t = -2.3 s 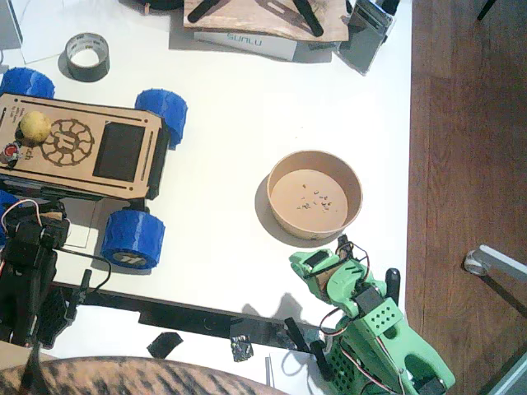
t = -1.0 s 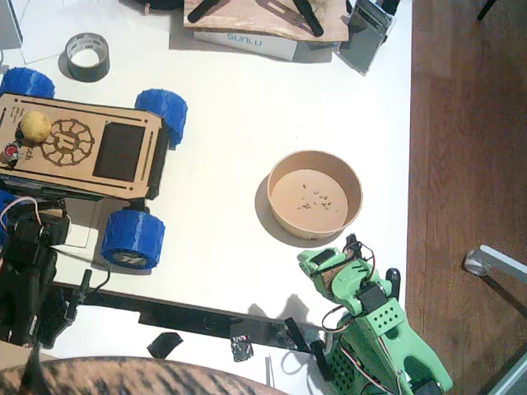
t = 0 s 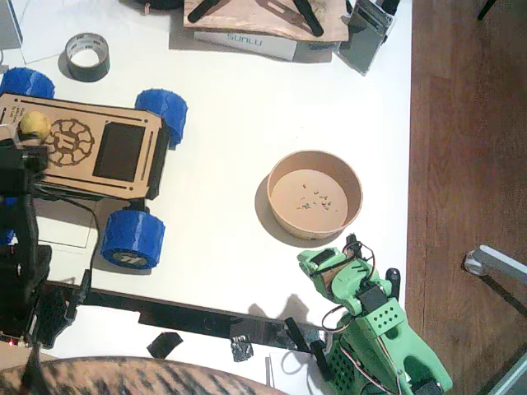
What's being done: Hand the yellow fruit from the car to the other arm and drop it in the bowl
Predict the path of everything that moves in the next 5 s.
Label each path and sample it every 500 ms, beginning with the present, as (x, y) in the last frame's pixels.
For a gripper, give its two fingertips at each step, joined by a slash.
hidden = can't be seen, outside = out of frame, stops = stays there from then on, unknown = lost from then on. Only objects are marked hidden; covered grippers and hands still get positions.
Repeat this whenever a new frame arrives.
left gripper: (16, 146)/(23, 148) (9, 140)/(16, 144) (3, 131)/(10, 139) (10, 114)/(12, 134) (28, 110)/(27, 139) (30, 111)/(29, 140) (33, 111)/(30, 142) (33, 110)/(31, 140) (38, 110)/(37, 140) stops

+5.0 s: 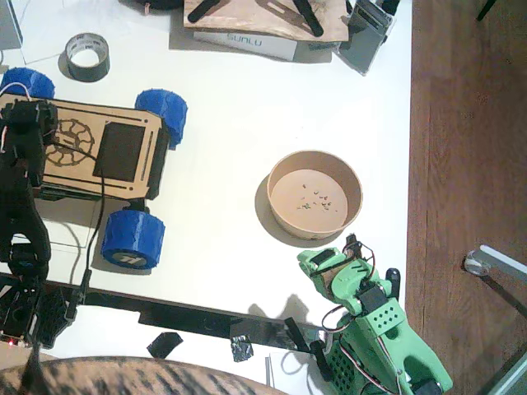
yellow fruit: hidden hidden hidden hidden hidden hidden (135, 198) (173, 243) (180, 249) stops
left gripper: (40, 110)/(38, 140) (36, 110)/(34, 140) (35, 111)/(33, 140) (35, 111)/(33, 140) (42, 116)/(43, 144) (81, 134)/(91, 162) (127, 183)/(142, 211) (168, 228)/(179, 258) (175, 235)/(186, 265) stops
right gripper: (298, 256)/(301, 264) (298, 256)/(301, 264) (298, 256)/(301, 264) (298, 256)/(301, 264) (297, 256)/(300, 264) (294, 256)/(297, 264) (278, 257)/(282, 262) (245, 271)/(249, 271) (214, 302)/(229, 282) (198, 297)/(221, 278) (185, 282)/(215, 271)

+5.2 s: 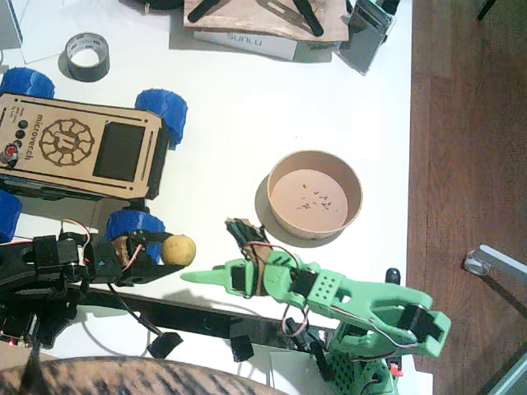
yellow fruit: (178, 251) (176, 252) (175, 253) (174, 253) (173, 252) (171, 251) (170, 249) (194, 234) (236, 183) (276, 158) (305, 167)
left gripper: (174, 235)/(184, 267) (172, 236)/(182, 268) (171, 237)/(181, 268) (170, 237)/(181, 268) (169, 237)/(180, 268) (167, 235)/(179, 268) (152, 214)/(178, 268) (140, 196)/(176, 266) (119, 180)/(157, 244) (71, 162)/(75, 164) (53, 190)/(57, 192)
right gripper: (180, 276)/(212, 268) (170, 274)/(204, 264) (159, 268)/(192, 254) (151, 260)/(182, 248) (148, 252)/(175, 244) (152, 249)/(168, 246) (153, 248)/(168, 245) (179, 229)/(191, 235) (229, 169)/(232, 189) (280, 144)/(274, 170) (304, 160)/(307, 179)

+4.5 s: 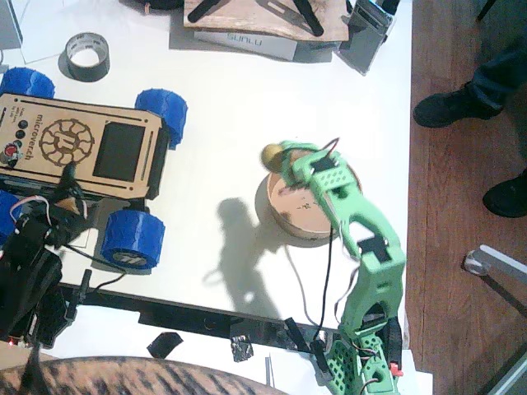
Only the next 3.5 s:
yellow fruit: (276, 158) (305, 167) (323, 171) (312, 185) (317, 160) stops
brown paper bowl: (315, 194) (315, 194) (315, 194) (314, 196) (319, 174) stops
left gripper: (71, 162)/(75, 164) (53, 190)/(57, 192) (45, 203)/(50, 205) stops
right gripper: (280, 144)/(274, 170) (304, 160)/(307, 179) (319, 166)/(327, 183) (318, 166)/(328, 186) (315, 171)/(322, 195) (295, 187)/(302, 212) (298, 224)/(301, 235) (306, 236)/(308, 245)

